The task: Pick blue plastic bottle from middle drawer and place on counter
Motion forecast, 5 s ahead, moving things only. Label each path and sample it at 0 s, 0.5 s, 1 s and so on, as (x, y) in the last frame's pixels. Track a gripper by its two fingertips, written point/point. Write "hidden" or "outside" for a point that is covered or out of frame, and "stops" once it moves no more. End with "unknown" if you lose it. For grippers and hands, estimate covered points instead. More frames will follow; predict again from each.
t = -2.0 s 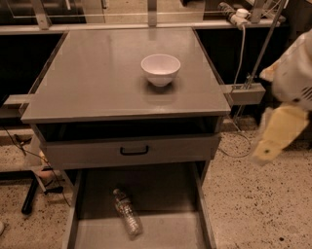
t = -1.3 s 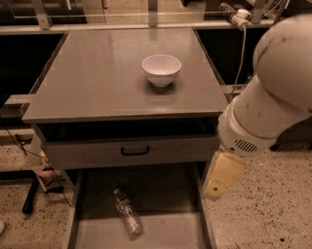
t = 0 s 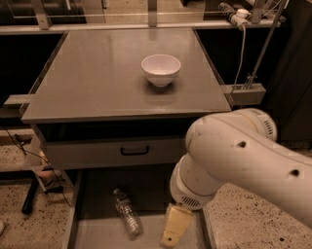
yellow-fingered robot gripper: (167, 247)/(166, 231) (157, 247)/(158, 236) (148, 247)/(148, 239) (135, 247)/(137, 237) (125, 247)/(130, 231) (119, 245)/(125, 229) (113, 247)/(120, 232) (101, 247)/(112, 234) (103, 242)/(116, 229) (109, 232)/(126, 223) (117, 227)/(136, 220)

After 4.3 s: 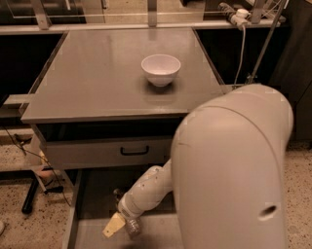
yellow-fingered robot gripper: (106, 235)/(121, 225) (115, 228)/(134, 221) (117, 228)/(138, 222) (117, 230)/(139, 223) (117, 230)/(139, 223) (120, 229)/(139, 223) (126, 228)/(136, 224) (127, 227)/(135, 224) (126, 225)/(135, 222) (126, 223)/(136, 219) (129, 222)/(139, 217)

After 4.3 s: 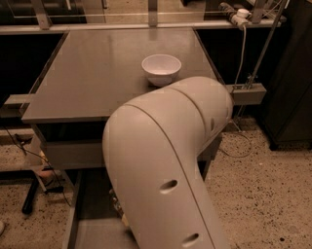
clear plastic water bottle: (125, 212) (128, 209) (131, 206) (133, 204) (135, 206) (137, 208) (141, 211) (138, 208) (128, 202) (120, 196) (121, 186)
yellow-fingered robot gripper: (125, 223)/(135, 219) (128, 223)/(138, 218) (131, 222)/(141, 216) (134, 222)/(144, 215) (136, 223)/(146, 214) (138, 226)/(149, 215) (141, 231)/(154, 218) (138, 229)/(151, 215) (128, 223)/(143, 208) (119, 217)/(135, 201) (120, 208)/(137, 192)

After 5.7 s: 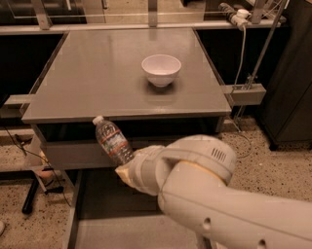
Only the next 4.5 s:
clear plastic water bottle: (119, 151) (121, 124) (121, 108) (115, 93) (101, 70) (87, 61) (76, 64) (70, 76) (68, 84) (69, 84)
yellow-fingered robot gripper: (119, 173)/(136, 157) (123, 145)/(139, 131) (125, 129)/(139, 116) (120, 114)/(133, 101) (107, 90)/(119, 78) (94, 80)/(104, 69) (83, 81)/(93, 70) (76, 91)/(85, 78) (74, 95)/(82, 83) (74, 95)/(82, 83)

